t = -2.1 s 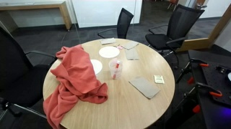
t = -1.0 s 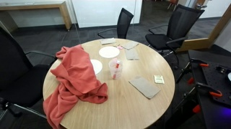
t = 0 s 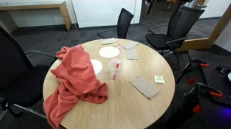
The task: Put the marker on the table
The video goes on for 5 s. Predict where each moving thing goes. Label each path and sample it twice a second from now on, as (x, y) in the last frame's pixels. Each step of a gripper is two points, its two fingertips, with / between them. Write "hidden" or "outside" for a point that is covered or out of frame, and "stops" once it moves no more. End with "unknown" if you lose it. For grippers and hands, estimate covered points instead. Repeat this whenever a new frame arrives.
gripper: (170, 14)/(147, 13) (167, 16)/(145, 14) (163, 20)/(141, 16) (152, 30)/(133, 24) (141, 39)/(124, 34) (137, 46)/(121, 42) (137, 46)/(120, 42) (137, 49)/(121, 46) (131, 53)/(117, 50) (126, 57)/(115, 55) (121, 60)/(114, 58)

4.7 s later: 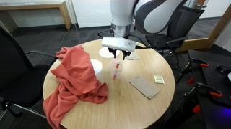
red marker: (116, 70) (116, 70) (116, 70) (116, 70) (117, 69) (118, 69) (118, 68) (117, 61) (120, 50) (126, 43) (133, 45)
gripper: (123, 59)/(115, 57) (120, 61)/(113, 59) (118, 63)/(111, 62) (117, 65)/(111, 64) (119, 64)/(113, 62) (122, 62)/(116, 61) (119, 62)/(117, 61) (119, 56)/(116, 56) (122, 40)/(118, 39) (131, 36)/(128, 35) (138, 40)/(136, 39)

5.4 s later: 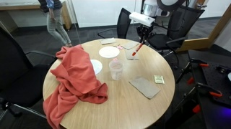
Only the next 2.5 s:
red marker: (138, 48) (142, 53) (140, 58) (141, 61) (142, 63) (142, 64)
gripper: (143, 44)/(141, 42) (147, 49)/(145, 48) (145, 54)/(143, 53) (145, 56)/(140, 53) (144, 50)/(135, 45) (149, 45)/(138, 41)

